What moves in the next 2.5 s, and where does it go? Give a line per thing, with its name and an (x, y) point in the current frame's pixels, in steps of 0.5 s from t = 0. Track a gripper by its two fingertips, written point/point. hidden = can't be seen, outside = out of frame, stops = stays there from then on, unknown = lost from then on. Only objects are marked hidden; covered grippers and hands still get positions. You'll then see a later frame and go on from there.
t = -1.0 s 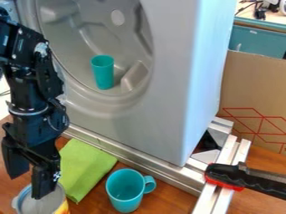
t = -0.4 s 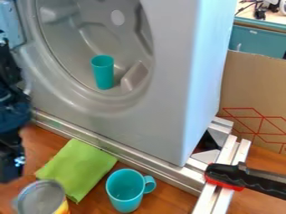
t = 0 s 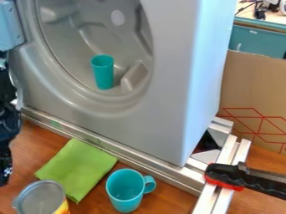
yellow can with gray lid: (42, 204) (42, 204) (56, 206) (85, 210) (102, 212) (112, 212)
black robot gripper: (0, 166)/(0, 185) (0, 174)/(9, 193) (14, 184)/(31, 202) (43, 191)/(62, 209) (52, 187)/(75, 205) (55, 181)/(80, 200)

